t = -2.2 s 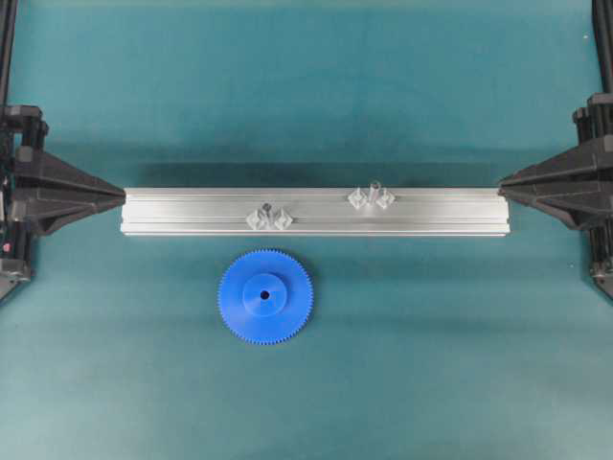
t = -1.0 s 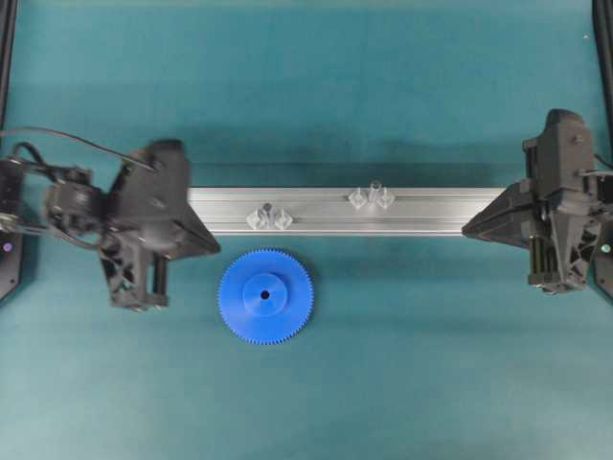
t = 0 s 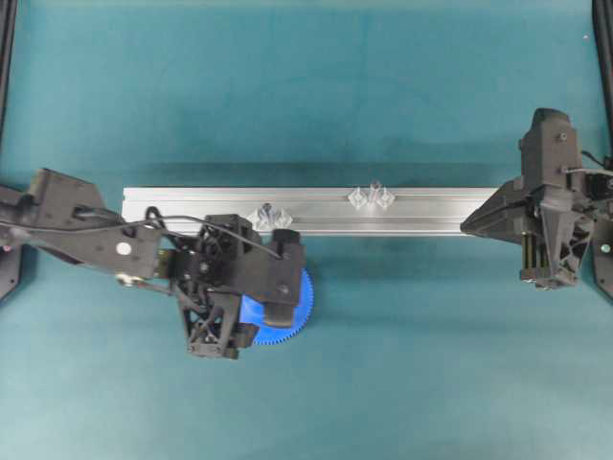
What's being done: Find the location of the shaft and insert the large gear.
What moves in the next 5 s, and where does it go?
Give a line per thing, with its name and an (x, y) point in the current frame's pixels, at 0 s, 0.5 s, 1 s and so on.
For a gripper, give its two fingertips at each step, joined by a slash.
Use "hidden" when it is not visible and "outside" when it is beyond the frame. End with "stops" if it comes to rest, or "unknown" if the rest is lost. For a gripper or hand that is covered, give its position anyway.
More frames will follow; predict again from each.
large blue gear: (265, 296) (265, 296) (265, 296) (265, 296) (265, 296) (265, 296) (288, 290) (323, 269) (347, 213) (370, 195) (380, 183)
left gripper: (265, 265)/(257, 315) (268, 268)/(262, 319) (268, 269)/(262, 319) (268, 274)/(262, 317) (268, 274)/(262, 317) (268, 274)/(262, 317) (291, 268)/(285, 311) (327, 247)/(319, 290) (352, 191)/(342, 234) (376, 172)/(366, 216) (385, 161)/(375, 204)
right gripper: (461, 224)/(461, 229) (464, 222)/(464, 227) (468, 221)/(468, 226) (474, 221)/(474, 226) (477, 221)/(477, 226) (481, 220)/(481, 225) (489, 219)/(489, 224) (497, 218)/(497, 223) (506, 218)/(506, 222) (513, 218)/(513, 222) (515, 218)/(515, 222)

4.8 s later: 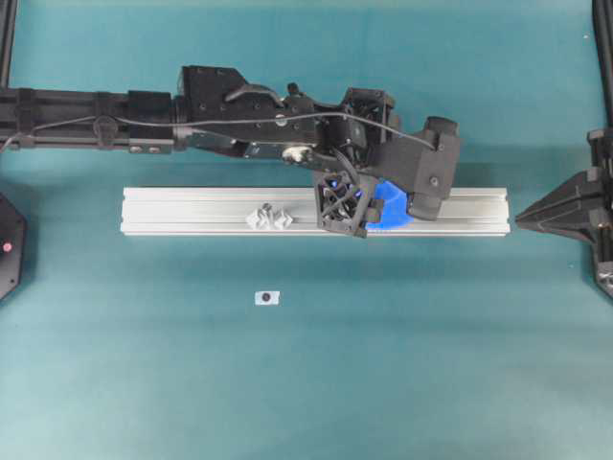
large blue gear: (380, 183) (378, 183) (389, 185) (381, 186) (376, 186) (379, 186) (379, 187) (374, 192) stops

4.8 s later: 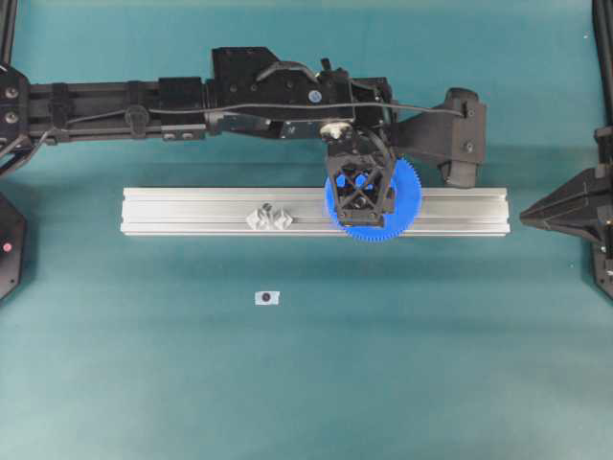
left gripper: (376, 162)/(373, 216) (376, 159)/(374, 214) (364, 156)/(369, 211) (318, 156)/(323, 210) (288, 157)/(294, 211) (271, 158)/(277, 212) (253, 159)/(259, 213) stops
right gripper: (520, 215)/(520, 219) (521, 214)/(521, 218) (532, 212)/(532, 217) (532, 204)/(532, 209) (533, 200)/(533, 205) stops

